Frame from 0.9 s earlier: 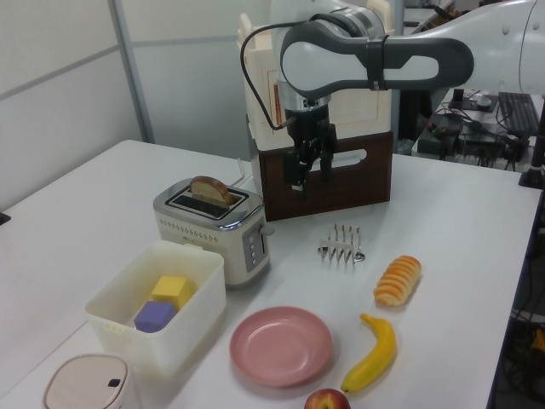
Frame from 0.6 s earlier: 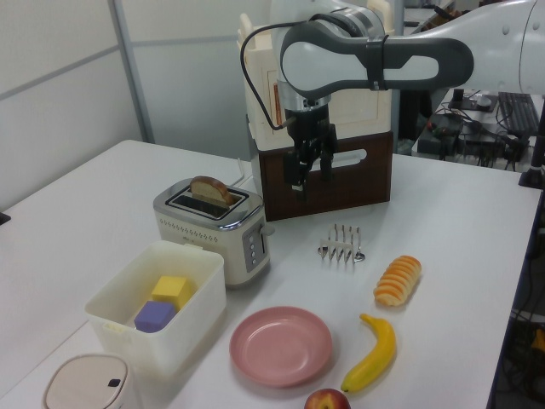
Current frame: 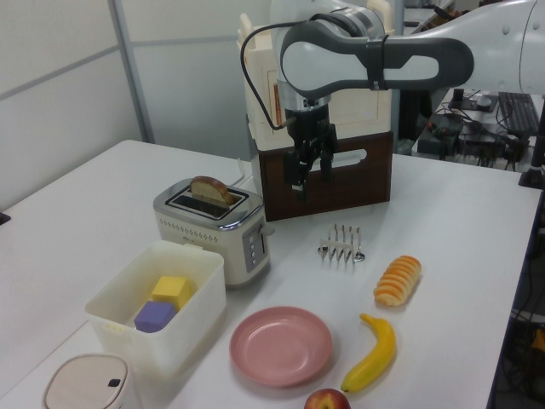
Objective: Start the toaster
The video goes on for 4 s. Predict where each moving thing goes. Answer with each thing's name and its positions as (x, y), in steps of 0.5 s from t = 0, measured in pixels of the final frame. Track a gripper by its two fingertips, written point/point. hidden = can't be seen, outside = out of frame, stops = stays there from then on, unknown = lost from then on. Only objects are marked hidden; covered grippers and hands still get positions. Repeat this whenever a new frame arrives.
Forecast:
slice of bread: (213, 201) (213, 201) (213, 201) (213, 201) (213, 201) (213, 205) (214, 214) (212, 201) (212, 200)
toaster lever: (267, 230) (267, 230) (267, 230) (267, 230) (267, 230) (268, 235) (269, 247) (267, 230) (267, 229)
gripper: (326, 178)/(303, 199) (326, 178)/(304, 199) (305, 169)/(283, 189) (289, 164)/(271, 178) (274, 204)/(274, 204) (267, 229)/(266, 229) (270, 247)/(270, 247) (265, 220)/(265, 221) (281, 201)/(275, 207)

